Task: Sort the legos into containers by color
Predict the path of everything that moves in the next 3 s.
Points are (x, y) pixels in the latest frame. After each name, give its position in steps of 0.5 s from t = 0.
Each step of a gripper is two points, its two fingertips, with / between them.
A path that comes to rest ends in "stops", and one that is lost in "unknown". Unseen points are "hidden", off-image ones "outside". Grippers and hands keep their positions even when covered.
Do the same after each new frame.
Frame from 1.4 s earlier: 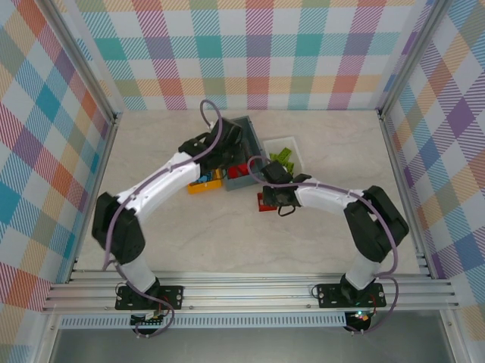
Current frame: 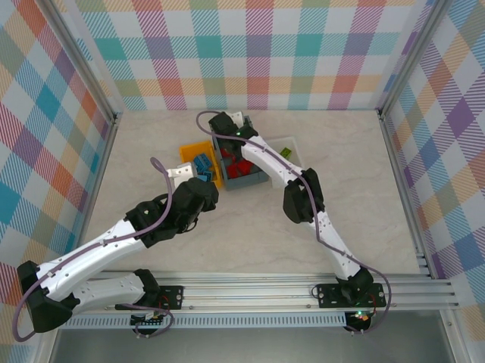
robot's left gripper: (199, 189)/(211, 186) (199, 191)/(211, 188) (165, 193)/(190, 179) (136, 210)/(164, 201) (140, 196)/(166, 189) (147, 188)/(172, 183) (148, 184)/(173, 180)
robot's right gripper: (245, 137)/(245, 137) (237, 129)/(245, 126) (268, 136)/(299, 133) (346, 194)/(374, 204) (325, 180)/(351, 183) (325, 176)/(350, 178) (325, 174)/(350, 176)

